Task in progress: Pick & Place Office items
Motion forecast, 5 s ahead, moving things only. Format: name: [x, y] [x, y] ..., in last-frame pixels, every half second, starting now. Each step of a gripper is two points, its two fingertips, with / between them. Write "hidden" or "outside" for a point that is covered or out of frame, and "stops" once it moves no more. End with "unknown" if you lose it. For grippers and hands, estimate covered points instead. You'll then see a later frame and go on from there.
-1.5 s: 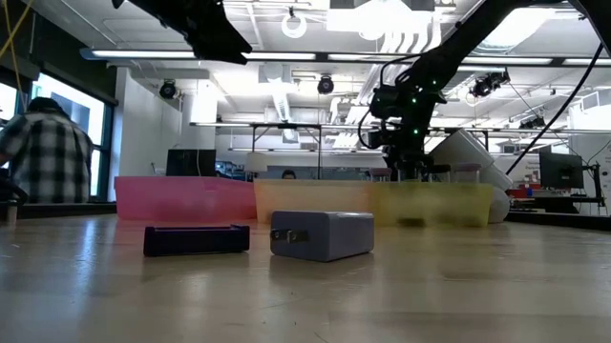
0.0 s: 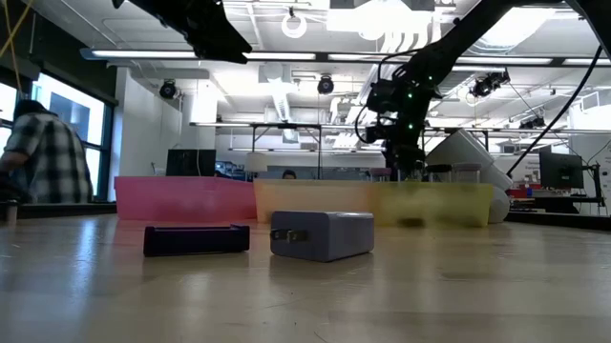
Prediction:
small clear vial with orange contents: [401, 193] [401, 193] [401, 193] [401, 193] [401, 193] [401, 193] [401, 193] [401, 192] [403, 188] [404, 184] [404, 174]
robot's right gripper: [391, 189]/[387, 183] [393, 197]/[389, 191] [390, 202]/[388, 197] [391, 200]/[386, 194] [389, 190]/[383, 184] [393, 204]/[386, 198] [396, 216]/[390, 208] [399, 215]/[394, 210] [402, 205]/[397, 199] [396, 188]/[393, 182] [390, 166]/[387, 160]

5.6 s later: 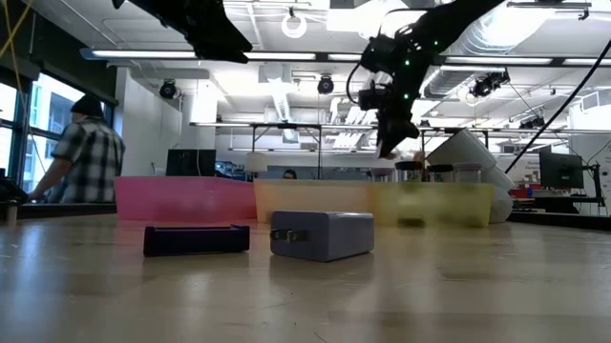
small clear vial with orange contents: [400, 152] [389, 84] [356, 2] hidden hidden hidden hidden hidden hidden hidden hidden
robot's left gripper: [249, 60]/[252, 48] [255, 47]/[258, 32] [285, 8]/outside outside outside outside outside outside outside stops
robot's right gripper: [381, 154]/[379, 147] [374, 84]/[376, 79] outside outside outside outside outside outside outside outside outside

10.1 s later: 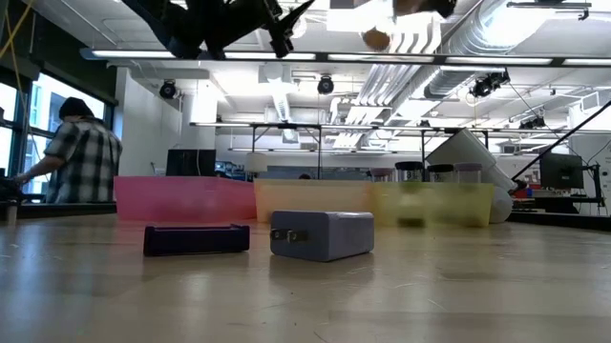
small clear vial with orange contents: [384, 25] [397, 80] [411, 135] [412, 145] [413, 155] [412, 169] [409, 185] stops
robot's left gripper: outside [296, 11]/outside [301, 19]/outside outside [302, 3]/outside [283, 56]/[289, 40] [287, 58]/[292, 41] [292, 53]/[296, 34] [288, 58]/[292, 40] stops
robot's right gripper: outside/[395, 12] [407, 76]/[413, 85] [407, 117]/[414, 122] [409, 119]/[416, 124] [407, 118]/[414, 123] [404, 153]/[410, 155] [404, 175]/[410, 176] [403, 176]/[408, 177] [398, 176]/[402, 176] [402, 176]/[399, 175] [405, 186]/[400, 185]

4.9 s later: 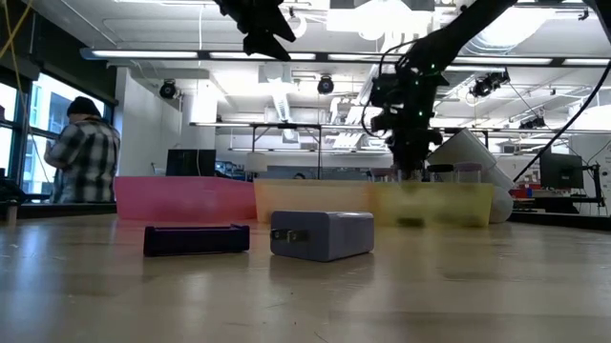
robot's left gripper: [289, 58]/[294, 39] [289, 58]/[294, 39] [288, 59]/[294, 41] [284, 51]/[289, 36] outside outside outside outside [200, 37]/[149, 11] [247, 94]/[229, 63] [219, 165]/[207, 167]
robot's right gripper: [402, 180]/[397, 179] [403, 188]/[398, 187] [409, 188]/[396, 183] [405, 157]/[393, 149] [395, 78]/[397, 79] outside/[400, 12] outside outside outside outside outside

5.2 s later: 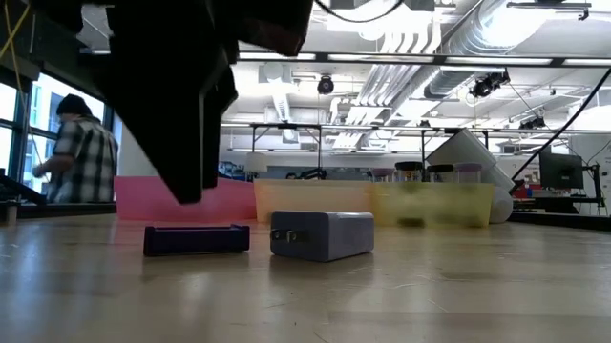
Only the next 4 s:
dark purple plastic holder: [197, 240] [197, 240] [197, 240] [197, 240] [197, 240] [213, 159] [261, 83] [277, 98] [288, 144]
robot's left gripper: [211, 189]/[196, 204] [215, 204]/[215, 225] [216, 224]/[212, 245] [207, 241]/[211, 262] [202, 250]/[207, 258] [208, 184]/[219, 180] [268, 77]/[279, 65] [272, 110]/[281, 106] [285, 150]/[294, 146]

